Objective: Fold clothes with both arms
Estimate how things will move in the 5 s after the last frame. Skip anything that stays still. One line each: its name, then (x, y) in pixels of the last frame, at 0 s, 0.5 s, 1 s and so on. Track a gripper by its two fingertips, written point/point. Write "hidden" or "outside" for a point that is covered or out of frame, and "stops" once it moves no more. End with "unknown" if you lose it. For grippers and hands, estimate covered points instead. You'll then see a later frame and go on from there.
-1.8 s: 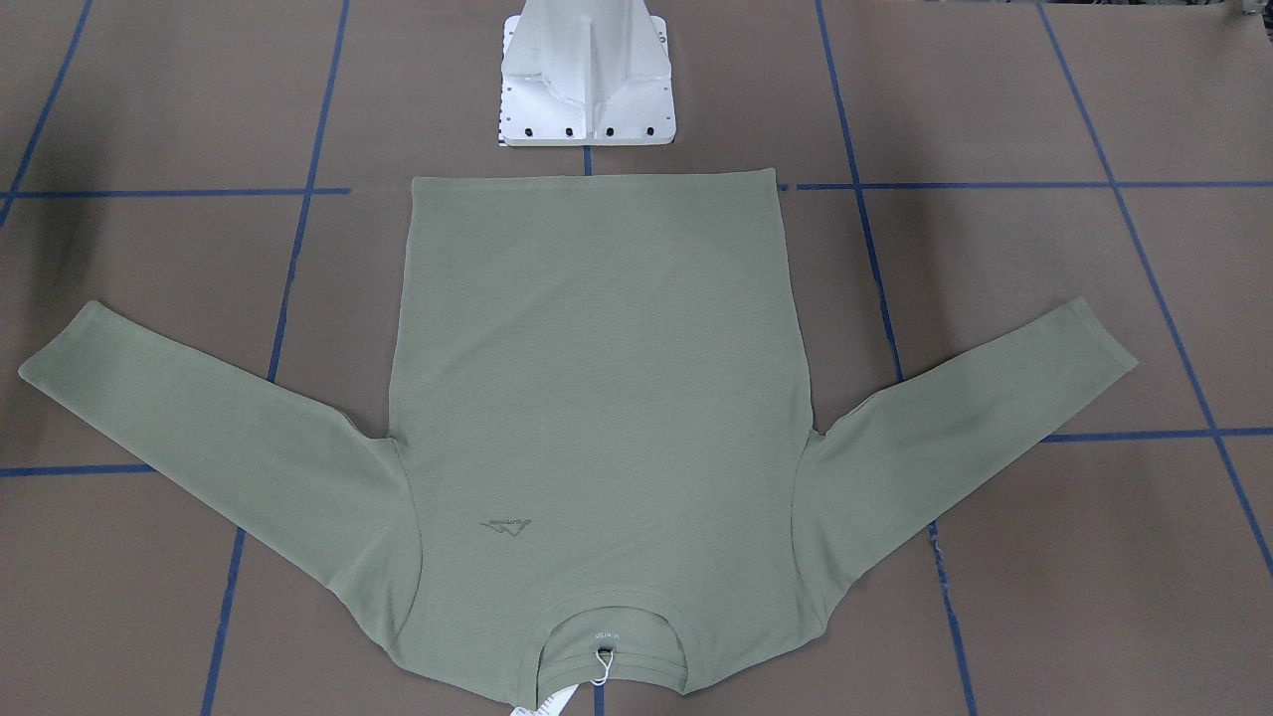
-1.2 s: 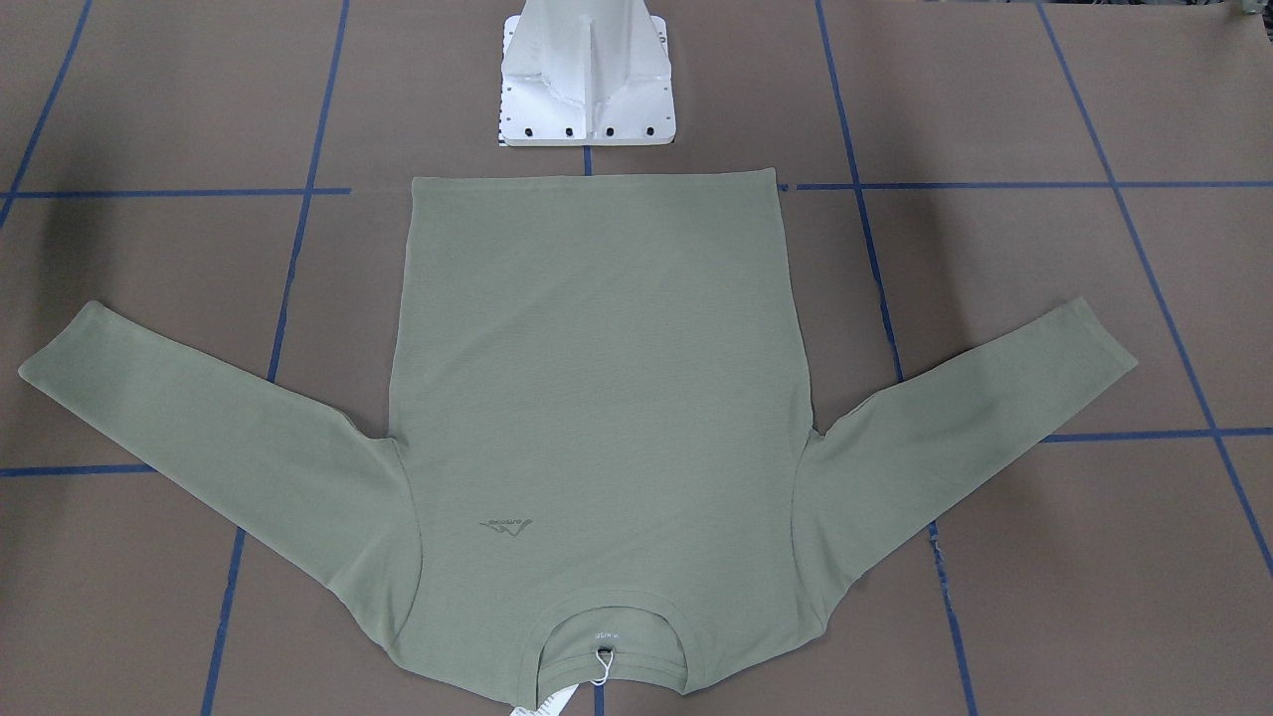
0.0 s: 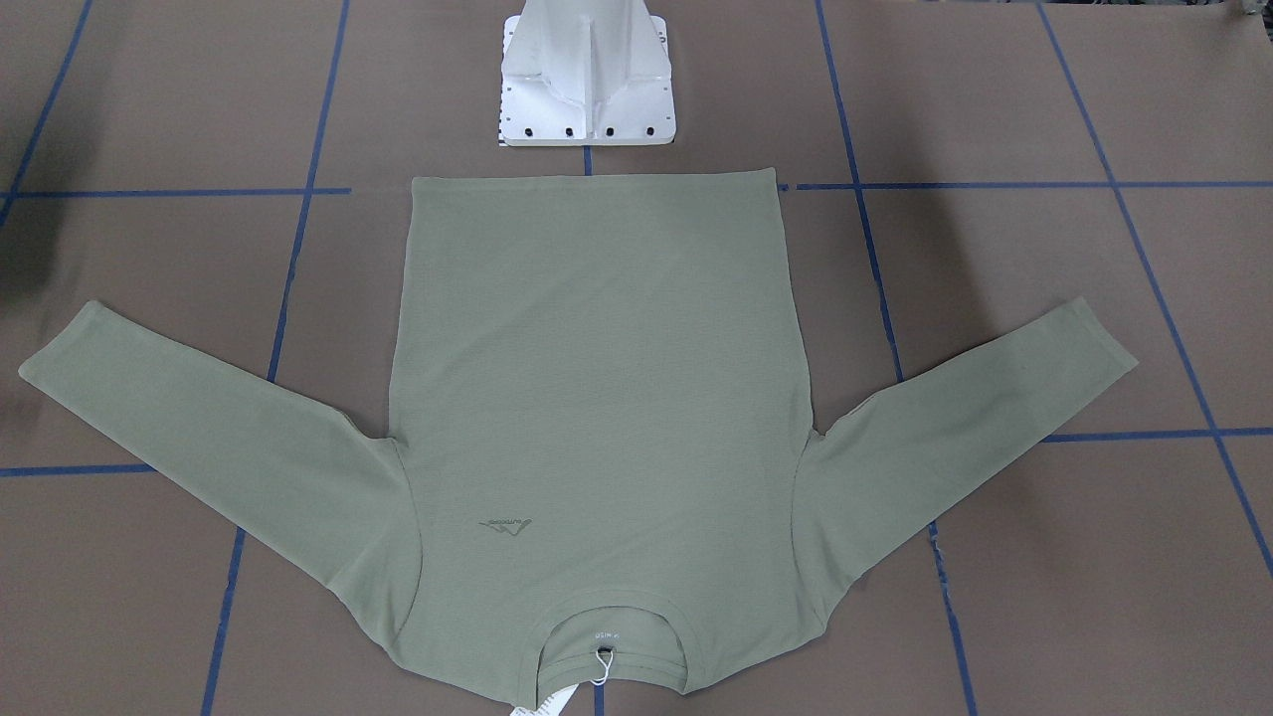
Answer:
green long-sleeved shirt: (593, 438) (593, 438) (593, 438) (593, 438) (593, 438) (593, 438) (605, 439) (622, 442) (637, 443) (647, 440) (648, 440)
robot's right gripper: outside (31, 367)/outside (58, 371)/(11, 379) (64, 371)/(20, 378) (58, 374)/(42, 377) (60, 373)/(58, 373) (99, 372)/(97, 373) (289, 408)/(287, 408) (567, 431)/(565, 430) (735, 424)/(733, 423) (791, 399)/(788, 398)

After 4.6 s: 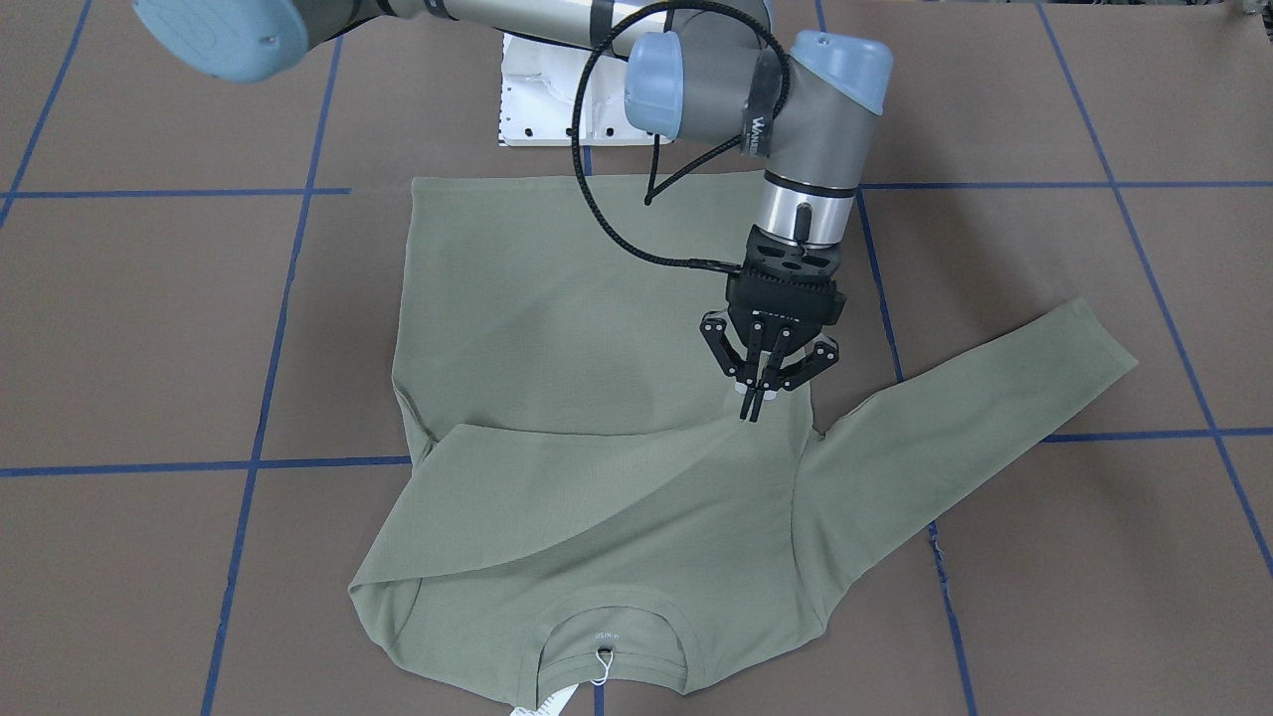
robot's left gripper: outside outside outside outside outside/(1224, 296) (1213, 337)/(1139, 307) (1177, 334)/(1108, 303) (1146, 327)/(1082, 295) (1125, 326)/(1069, 294) (1114, 324)/(1062, 294) (1091, 321)/(1076, 312)
robot's right gripper: (744, 421)/(742, 420) (795, 398)/(791, 397) (872, 366)/(823, 358) (829, 390)/(736, 372) (554, 400)/(454, 403) (248, 350)/(141, 371) (155, 320)/(47, 337) stops

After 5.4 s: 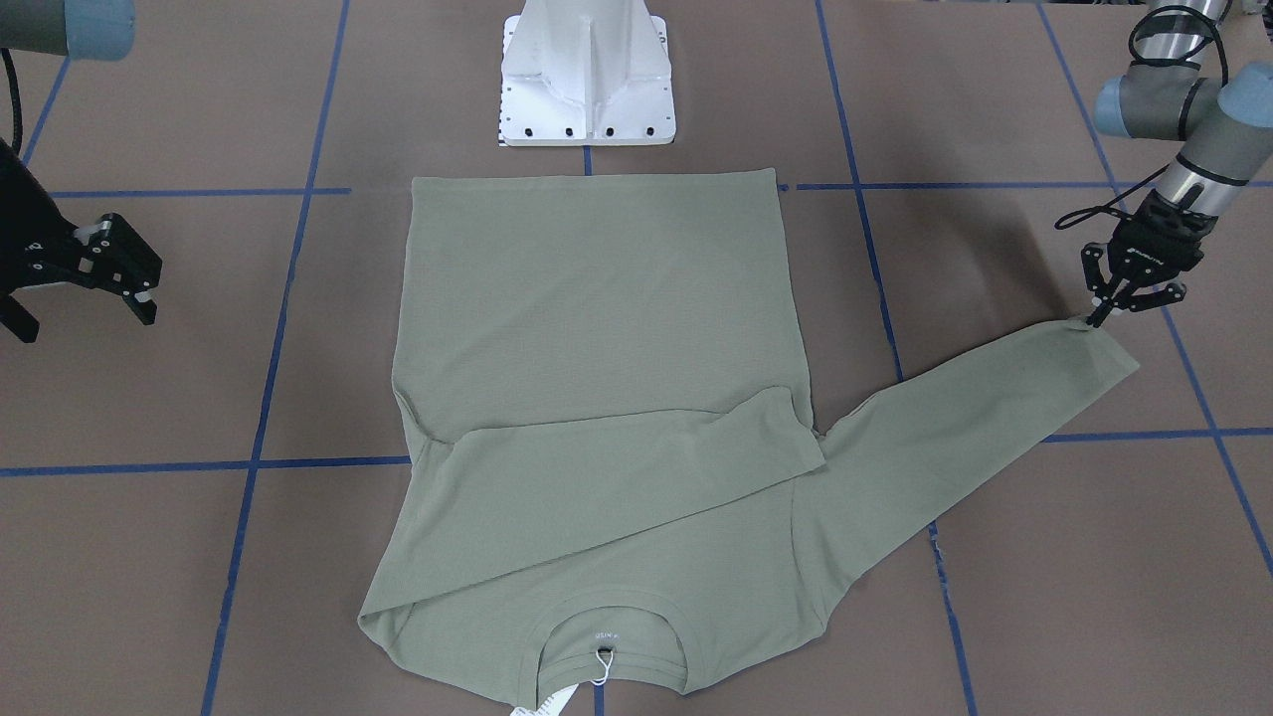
green long-sleeved shirt: (648, 440) (645, 441) (636, 443) (621, 441) (607, 439) stops
robot's left gripper: (1091, 325)/(1090, 325) (1069, 330)/(1069, 330) (981, 392)/(980, 391) (754, 425)/(754, 424) (488, 423)/(487, 422) (420, 394)/(416, 393) (506, 405)/(446, 376) (717, 374)/(633, 336) (959, 352)/(873, 305) (1066, 338)/(982, 294) (1067, 331)/(988, 292)
robot's right gripper: (151, 319)/(42, 335) (149, 319)/(40, 335) (134, 318)/(25, 335) (29, 327)/outside outside outside outside (163, 354)/(54, 379) (410, 382)/(322, 387) (516, 410)/(446, 406) (538, 420)/(486, 416)

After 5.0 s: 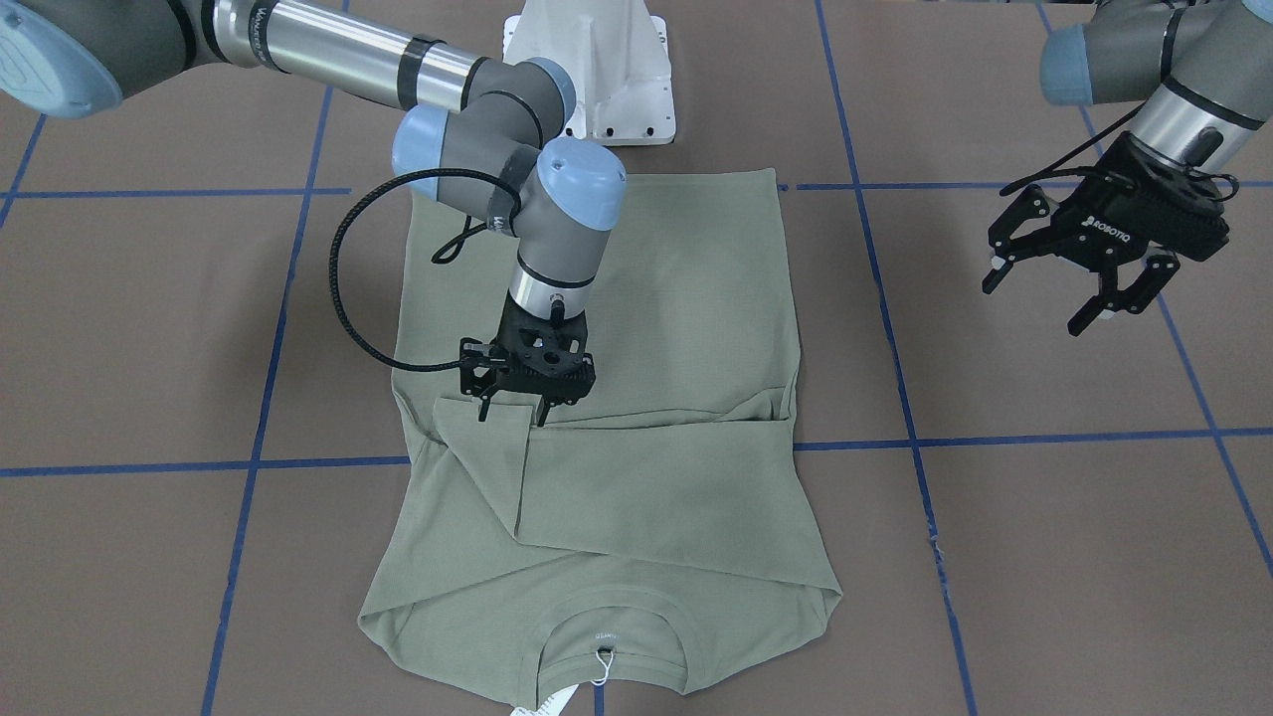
robot's left gripper: (1067, 330)/(988, 292) (1066, 330)/(987, 292) (1066, 330)/(987, 291) (1065, 331)/(985, 292) (1064, 331)/(984, 292) (1063, 331)/(983, 292) (1060, 330)/(981, 291) (1060, 330)/(980, 291) (1056, 330)/(976, 291) (1012, 314)/(935, 275) (914, 286)/(844, 259)
robot's right gripper: (537, 421)/(484, 417) (545, 410)/(502, 408) (539, 424)/(501, 422) (536, 426)/(507, 425) (521, 425)/(520, 425) (487, 455)/(485, 455) (415, 487)/(414, 487) (403, 497)/(395, 499) (474, 477)/(415, 491) (502, 411)/(424, 426) (457, 302)/(383, 301)

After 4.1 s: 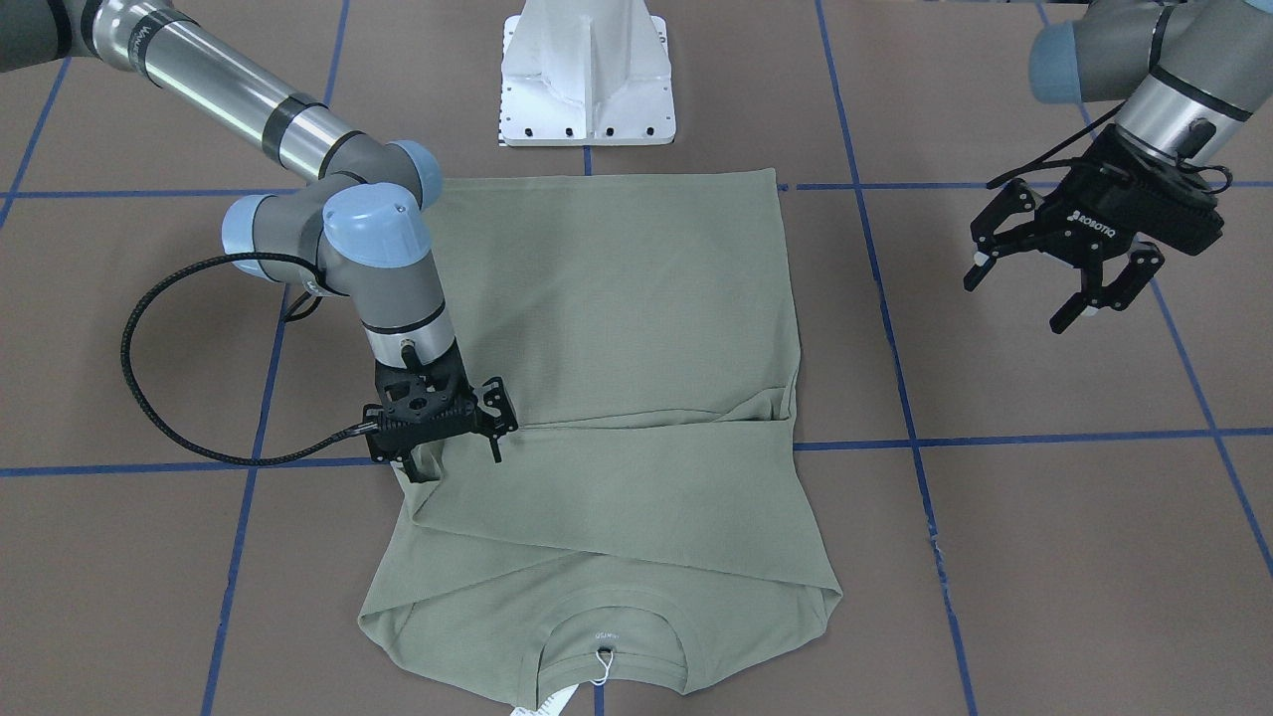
robot's left gripper: (1049, 328)/(969, 289) (991, 306)/(915, 269) (880, 277)/(814, 254) (826, 238)/(778, 225) (791, 207)/(757, 201) (788, 189)/(753, 183) (785, 184)/(750, 179) (782, 184)/(747, 179) (779, 183)/(744, 178) (773, 181)/(739, 175) (756, 179)/(739, 176)
robot's right gripper: (493, 461)/(419, 478) (488, 383)/(408, 394) (461, 274)/(394, 271) (467, 209)/(425, 205) (461, 193)/(421, 190) (464, 189)/(424, 186) stops

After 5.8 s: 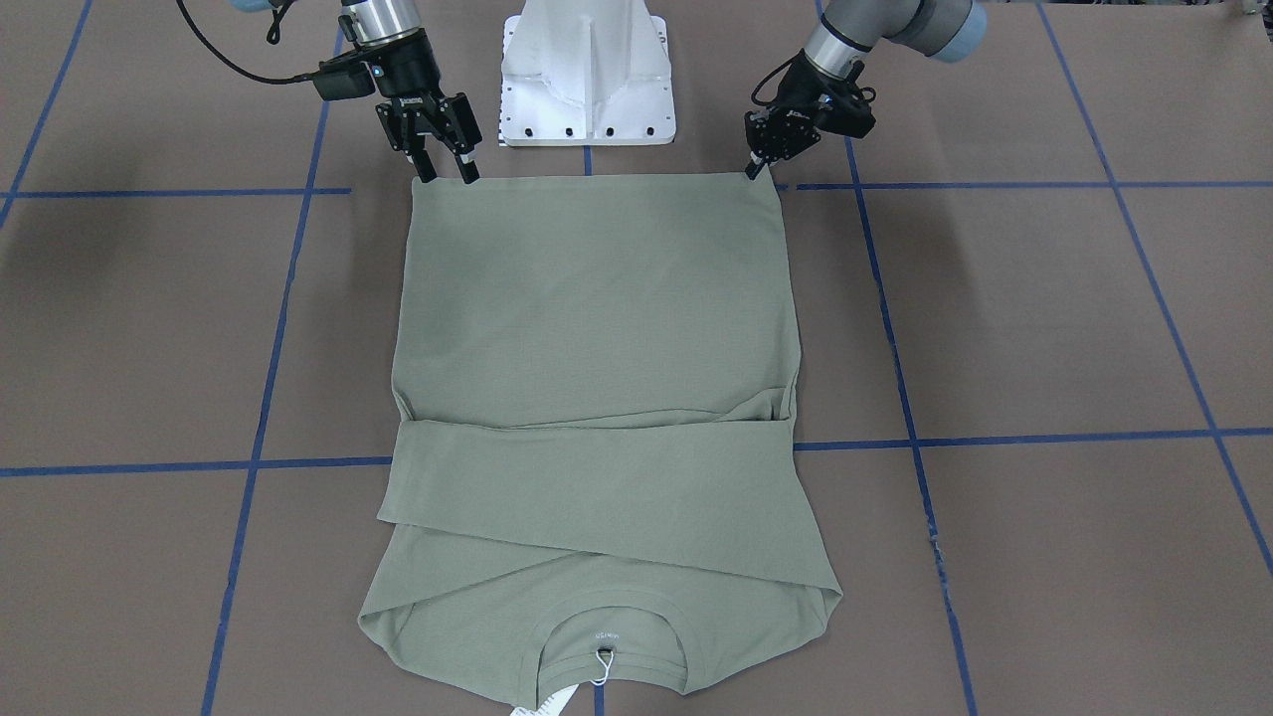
green long-sleeved shirt: (601, 438) (601, 438) (601, 438) (601, 438) (601, 438) (601, 438) (598, 421) (593, 341) (594, 315) (598, 359) (601, 401)
robot's left gripper: (750, 179)/(749, 179) (747, 178)/(746, 178) (747, 179)/(746, 179) (748, 179)/(747, 179) (748, 180)/(747, 180) (747, 180)/(746, 180) (736, 151)/(735, 151) (740, 21)/(739, 20) (748, 27)/(747, 26) (787, 170)/(785, 170) (812, 328)/(810, 327)
robot's right gripper: (473, 184)/(433, 183) (458, 186)/(425, 181) (438, 193)/(405, 187) (434, 191)/(402, 185) (433, 193)/(408, 188) (424, 193)/(421, 192) (419, 166)/(418, 166) (380, 57)/(378, 57) (382, 54)/(380, 54) (400, 190)/(398, 189) (399, 328)/(396, 328)

